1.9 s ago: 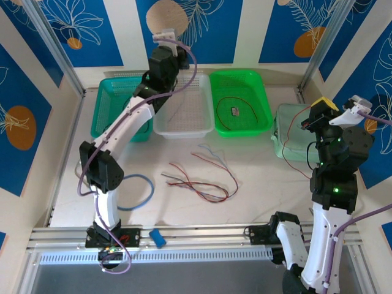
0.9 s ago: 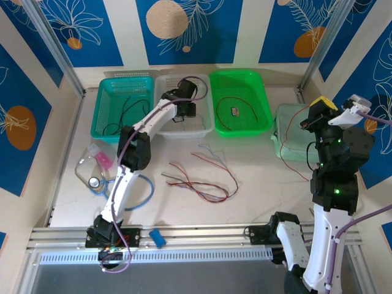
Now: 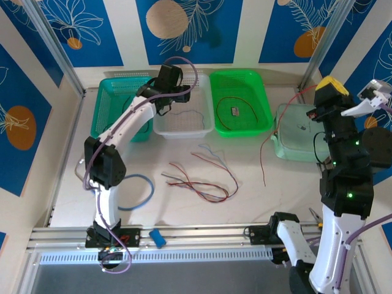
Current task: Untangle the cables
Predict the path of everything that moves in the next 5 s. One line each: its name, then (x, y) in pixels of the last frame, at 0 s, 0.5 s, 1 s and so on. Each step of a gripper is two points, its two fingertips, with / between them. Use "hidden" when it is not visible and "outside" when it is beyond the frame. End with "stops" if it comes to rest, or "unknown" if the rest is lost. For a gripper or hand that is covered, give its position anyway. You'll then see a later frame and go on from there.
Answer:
red wire: (282, 121) (266, 85) (251, 49) (234, 75) (234, 100) (233, 108) stops
robot's left gripper: (168, 91)/(185, 92) (166, 109)/(184, 110) (168, 133)/(185, 134) (158, 139)/(175, 138) (155, 143)/(172, 142) (157, 145)/(175, 144) (159, 148)/(177, 147) (161, 151)/(179, 151) (162, 156)/(180, 155) stops
robot's right gripper: (328, 77)/(329, 77) (316, 27)/(316, 27) outside (249, 33)/(249, 33) (240, 88)/(240, 88) (245, 106)/(245, 106) (236, 98)/(251, 103) (239, 100)/(259, 102) (229, 156)/(242, 157) (222, 162)/(229, 162) (218, 162)/(223, 161)

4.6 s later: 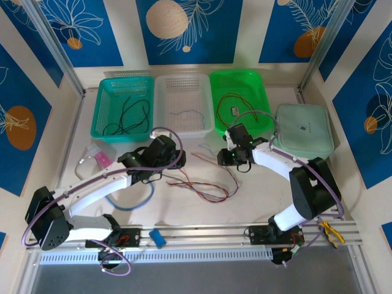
red wire: (214, 179) (214, 179) (214, 179) (214, 179) (213, 179) (213, 176) (216, 163) (222, 143) (234, 115) (239, 120) (224, 126)
thin blue wire: (215, 174) (215, 174) (215, 174) (215, 174) (214, 175) (214, 175) (215, 162) (216, 149) (221, 134) (236, 134) (217, 142)
robot's left gripper: (163, 156)/(181, 156) (160, 157)/(178, 156) (158, 158)/(176, 157) (158, 158)/(176, 157) (158, 158)/(176, 157) (157, 158)/(175, 156) (161, 152)/(178, 150) (168, 141)/(186, 140) (174, 133)/(190, 134) (169, 133)/(186, 135) (182, 131)/(196, 143)
robot's right gripper: (221, 161)/(228, 160) (216, 163)/(221, 162) (210, 160)/(216, 157) (210, 164)/(216, 161) (210, 164)/(211, 163) (211, 160)/(211, 160) (224, 139)/(224, 139) (233, 110)/(233, 110) (241, 87)/(241, 87) (235, 93)/(235, 93) (232, 97)/(232, 96)

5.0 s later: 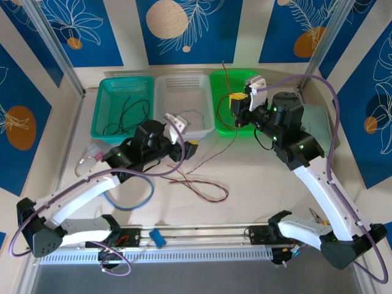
red wire: (224, 126) (223, 126) (222, 125) (222, 124) (236, 108) (271, 92) (280, 89) (292, 84) (295, 85) (317, 81) (350, 68)
thin blue wire: (217, 142) (216, 142) (215, 142) (214, 142) (211, 134) (202, 124) (181, 133) (171, 147) (165, 156) (163, 171) (165, 166)
robot's left gripper: (181, 131)/(196, 143) (205, 130)/(216, 143) (208, 127)/(219, 140) (208, 130)/(213, 134) (204, 129)/(204, 130) (183, 122)/(184, 122) (153, 138)/(153, 138) (143, 163)/(143, 163) (134, 170)/(134, 169) (130, 174)/(130, 174) (130, 174)/(131, 174)
robot's right gripper: (232, 97)/(232, 96) (229, 99)/(230, 99) (227, 100)/(227, 100) (229, 98)/(229, 98) (253, 88)/(253, 88) (304, 76)/(304, 76) (330, 69)/(331, 69) (357, 51)/(357, 51) (368, 44)/(368, 44) (384, 29)/(384, 29) (384, 25)/(384, 25)

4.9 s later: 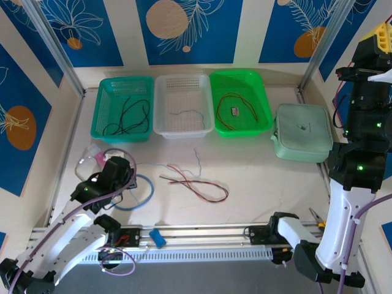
red wire: (355, 64) (327, 84) (323, 83) (319, 88) (319, 88) (313, 94) (314, 93) (312, 90) stops
thin blue wire: (164, 170) (169, 148) (178, 126) (190, 93) (192, 88) (188, 106) (185, 113) stops
robot's left gripper: (129, 174)/(130, 174) (149, 148)/(149, 148) (167, 110)/(168, 110) (176, 61)/(176, 61) (181, 45)/(181, 46) (182, 86)/(183, 86) (175, 110)/(175, 110) (168, 113)/(181, 112) (187, 101)/(200, 103) (201, 121)/(212, 124) (204, 127)/(213, 130)
robot's right gripper: (385, 25)/(385, 25) (360, 49)/(360, 49) (345, 59)/(345, 59) (341, 61)/(341, 61) (340, 63)/(340, 63) (334, 66)/(334, 66) (334, 66)/(334, 66) (331, 63)/(331, 63) (327, 62)/(327, 62) stops

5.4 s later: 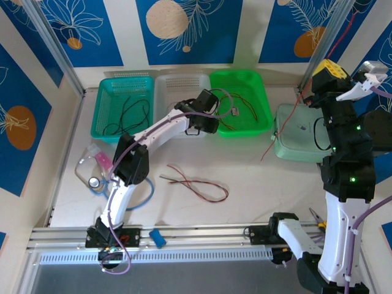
red wire: (309, 88) (308, 87) (308, 87) (307, 87) (288, 68) (270, 64) (252, 84) (240, 102) (237, 111) stops
thin blue wire: (185, 115) (183, 114) (181, 114) (179, 114) stops
robot's left gripper: (207, 126)/(214, 128) (209, 126)/(210, 126) (197, 121)/(198, 122) (189, 127)/(198, 129) (185, 103)/(197, 106) (177, 110)/(190, 112) (175, 124)/(188, 127) (169, 133)/(183, 135) (164, 140)/(178, 141) (162, 142)/(176, 144) (160, 148)/(175, 149)
robot's right gripper: (326, 61)/(326, 61) (326, 60)/(326, 60) (326, 60)/(326, 60) (325, 59)/(325, 59) (305, 45)/(305, 45) (287, 4)/(287, 4) (247, 45)/(247, 45) (247, 89)/(247, 89) (246, 98)/(246, 98) (245, 103)/(245, 103) (239, 104)/(248, 106)

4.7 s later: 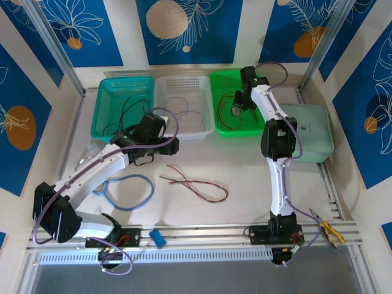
red wire: (199, 186) (199, 186) (199, 186) (199, 186) (199, 186) (199, 186) (199, 186) (199, 186) (199, 186) (190, 172) (192, 161)
black wire: (198, 189) (198, 189) (198, 189) (198, 189) (198, 189) (198, 189) (198, 189) (198, 189) (198, 189) (188, 176) (189, 165)
robot's left gripper: (161, 144)/(175, 145) (160, 149)/(175, 150) (153, 163)/(168, 161) (143, 177)/(156, 173) (142, 183)/(154, 178) (140, 186)/(152, 180) (135, 186)/(146, 180) (135, 188)/(146, 182) (135, 187)/(147, 181) (136, 180)/(148, 174) (137, 180)/(149, 174)
robot's right gripper: (242, 107)/(243, 107) (238, 102)/(251, 106) (232, 105)/(246, 106) (205, 163)/(216, 158) (181, 178)/(188, 173) (174, 175)/(179, 171) (168, 173)/(172, 169) (176, 172)/(180, 168) (178, 169)/(178, 169) (178, 149)/(178, 149) (193, 132)/(193, 132)

